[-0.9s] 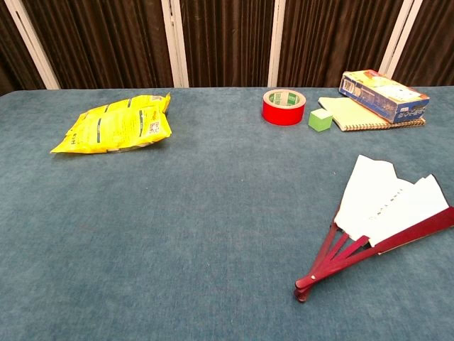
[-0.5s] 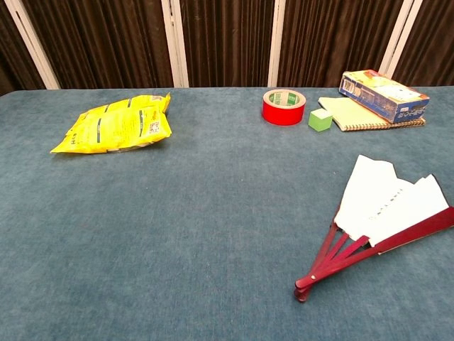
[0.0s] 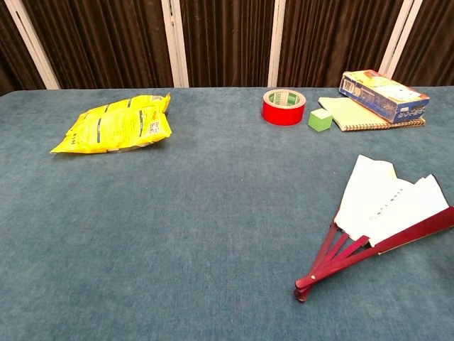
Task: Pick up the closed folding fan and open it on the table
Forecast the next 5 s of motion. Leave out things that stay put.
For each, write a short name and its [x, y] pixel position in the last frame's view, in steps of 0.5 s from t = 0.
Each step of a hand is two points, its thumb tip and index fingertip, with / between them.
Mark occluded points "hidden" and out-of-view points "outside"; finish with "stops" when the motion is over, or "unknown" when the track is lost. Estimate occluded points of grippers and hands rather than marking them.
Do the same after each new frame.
white folding fan with red ribs: [376, 217] [376, 217] [376, 217] [375, 213] [373, 213] [370, 209] [369, 199] [367, 183] [357, 166] [294, 130] [211, 92]
right hand: outside [406, 268]/[385, 224] [392, 251]/[378, 215] [392, 243]/[383, 215] [391, 245]/[390, 226] [390, 233]/[388, 220] [393, 211]/[391, 202] [389, 188]/[389, 178] [372, 154]/[373, 146] [311, 106]/[310, 90] [222, 57]/[221, 36]

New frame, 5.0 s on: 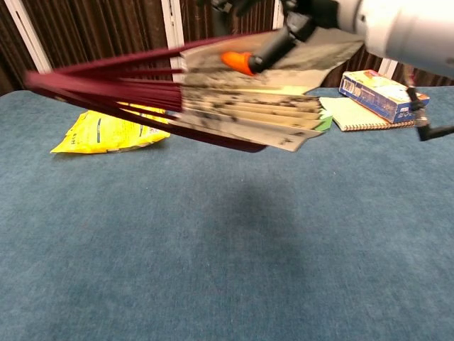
white folding fan with red ribs: [211, 92] [141, 82] [121, 93] [112, 96] [129, 91] [156, 75] [181, 46] [213, 57] [219, 82] [259, 151] [265, 193]
left hand: outside outside [97, 193]/[92, 131] [124, 184]/[118, 131] [129, 169]/[127, 138] [102, 145]/[105, 126] [45, 75]/[41, 51] [26, 52]/[21, 26] [39, 70]/[45, 45] [45, 84]/[55, 59] [39, 94]/[51, 64]
right hand: [222, 57]/[221, 36] [140, 38]/[142, 13] [115, 53]/[118, 27] [103, 55]/[107, 29] [122, 42]/[129, 15] [184, 24]/[193, 0] [285, 0]/[291, 0] [333, 11]/[335, 0] [338, 63]/[338, 46] [362, 115]/[333, 73] [399, 123]/[360, 61]

